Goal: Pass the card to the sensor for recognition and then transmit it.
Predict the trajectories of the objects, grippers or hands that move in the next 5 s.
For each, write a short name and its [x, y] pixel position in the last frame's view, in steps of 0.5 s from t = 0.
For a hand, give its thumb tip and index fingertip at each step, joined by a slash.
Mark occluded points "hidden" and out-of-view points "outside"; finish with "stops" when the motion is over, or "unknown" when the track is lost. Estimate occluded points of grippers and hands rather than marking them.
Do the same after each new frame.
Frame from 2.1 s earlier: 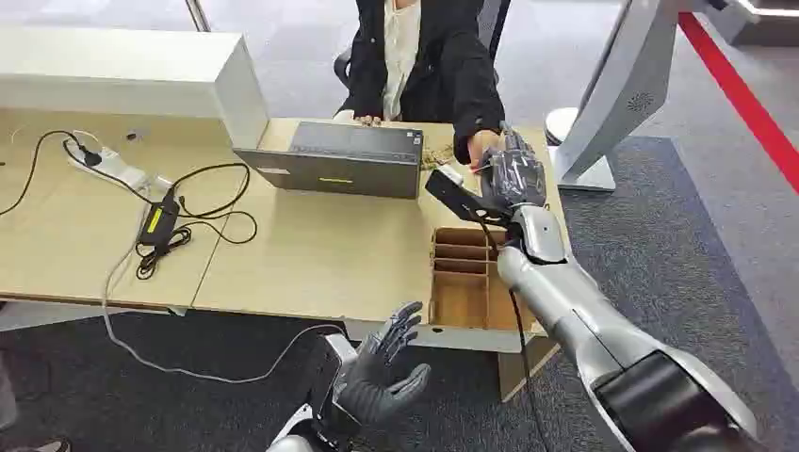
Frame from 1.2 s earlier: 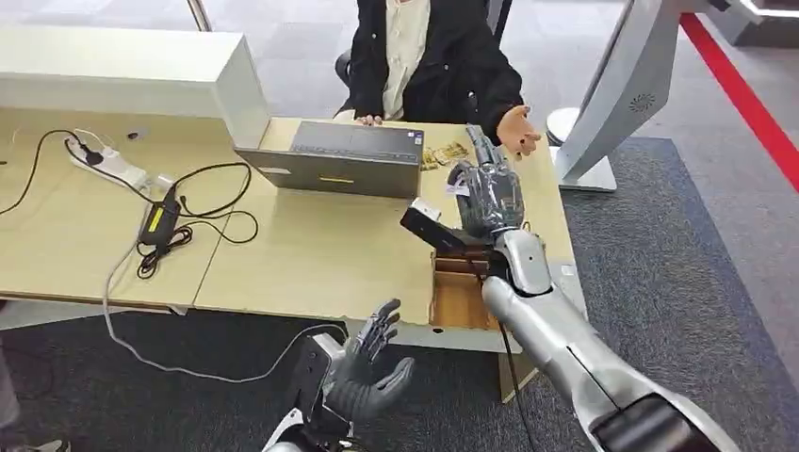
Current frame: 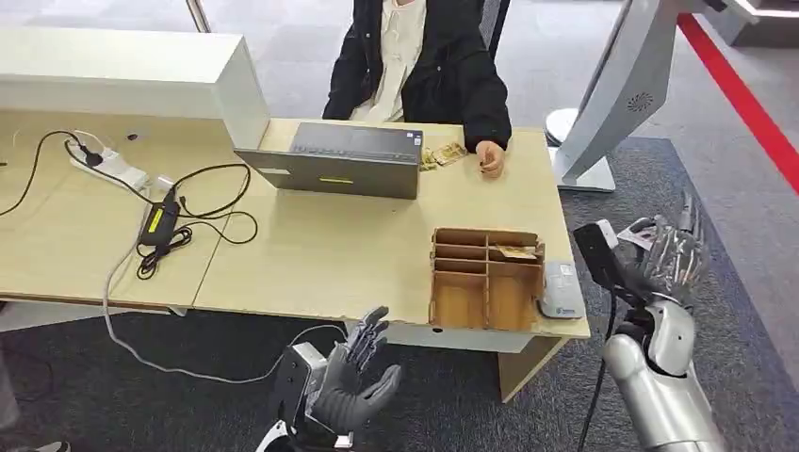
white ID card: [638, 235] [625, 282] [614, 288] [603, 295] [595, 297] [587, 298] [581, 300] [578, 295] [574, 287] [593, 220] [564, 165]
left robot hand: [398, 368]/[386, 308] [406, 373]/[396, 312] [406, 376]/[397, 315] [407, 379]/[399, 318] [408, 382]/[401, 320] [410, 385]/[404, 322] [411, 388]/[406, 323] [411, 388]/[408, 323] [412, 388]/[409, 323] [415, 391]/[411, 325] [423, 389]/[421, 322]
right robot hand: [640, 240]/[634, 226] [625, 288]/[625, 273] [614, 294]/[615, 279] [602, 300]/[605, 285] [595, 302]/[597, 288] [590, 304]/[590, 290] [586, 306]/[584, 293] [584, 300]/[580, 287] [581, 294]/[576, 280] [598, 224]/[588, 210] [562, 170]/[555, 151]
human hand on the right: [483, 160]/[483, 167] [482, 161]/[483, 169] [482, 161]/[483, 169] [483, 161]/[483, 169] [483, 161]/[483, 169] [483, 161]/[483, 169] [483, 161]/[483, 169] [483, 161]/[483, 169] [483, 161]/[483, 169] [483, 161]/[483, 169] [478, 137]/[486, 147]

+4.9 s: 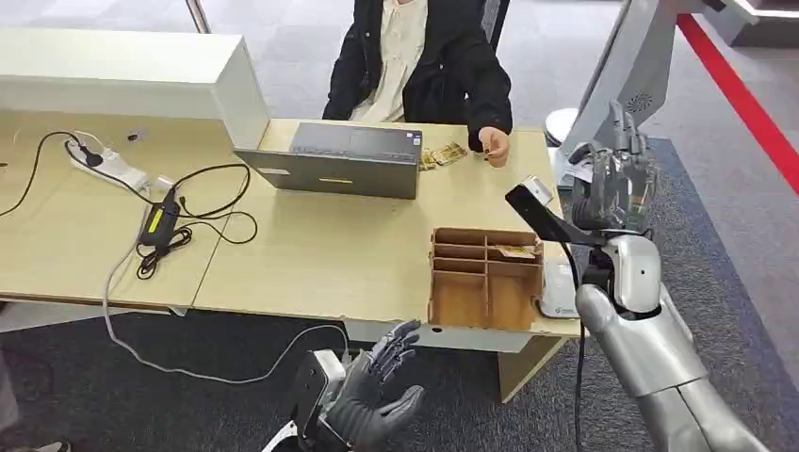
white ID card: [583, 171] [487, 139] [468, 145] [460, 148] [452, 152] [446, 155] stops
left robot hand: [419, 390]/[418, 323] [437, 386]/[434, 318] [437, 391]/[436, 322] [427, 386]/[423, 321] [416, 382]/[410, 319] [410, 380]/[401, 319] [416, 386]/[411, 322] [423, 392]/[421, 326] stops
right robot hand: [581, 176]/[574, 156] [488, 145]/[479, 130] [469, 150]/[462, 136] [461, 182]/[463, 146] [453, 214]/[464, 157] [451, 244]/[468, 169] [471, 263]/[487, 191] [492, 282]/[506, 214] [499, 288]/[511, 221] stops
human hand on the right: [486, 147]/[489, 155] [446, 95]/[471, 114] [441, 112]/[459, 131] [440, 124]/[458, 140] [440, 136]/[457, 149] [440, 146]/[455, 156] stops

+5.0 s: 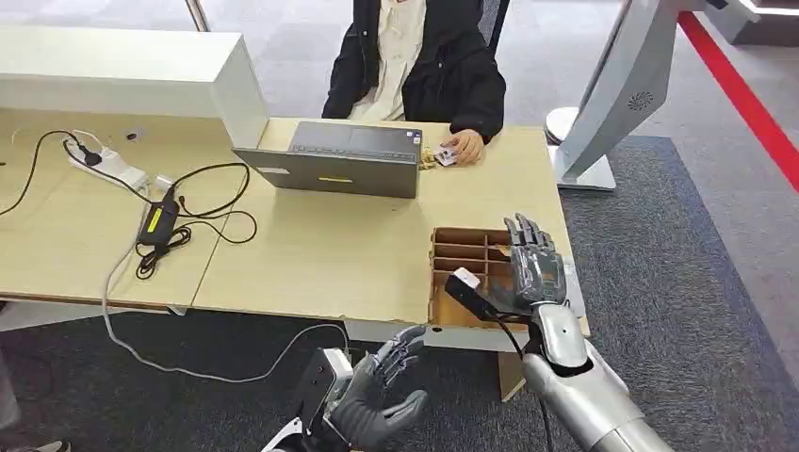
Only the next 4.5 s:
yellow card: [516, 251] hidden hidden hidden hidden hidden [492, 130] [494, 130] [470, 138] [454, 148]
left robot hand: [423, 395]/[423, 328] [423, 396]/[423, 330] [423, 397]/[423, 331] [424, 397]/[424, 330] [430, 396]/[432, 328] [437, 393]/[438, 326] [442, 393]/[444, 325] [444, 397]/[447, 326] [427, 377]/[419, 313] [399, 364]/[383, 306]
right robot hand: [496, 288]/[508, 220] [503, 268]/[507, 230] [509, 242]/[504, 228] [506, 191]/[498, 179] [494, 150]/[487, 137] [478, 129]/[472, 114] [493, 137]/[489, 124] [493, 162]/[502, 114] [469, 174]/[480, 84] [490, 206]/[545, 134]
human hand on the right: [442, 145]/[452, 155] [442, 145]/[451, 155] [442, 145]/[451, 155] [442, 147]/[449, 157] [454, 99]/[465, 124] [438, 92]/[453, 110] [479, 125]/[489, 131] [487, 127]/[499, 125] [459, 130]/[468, 137] [445, 140]/[455, 150]

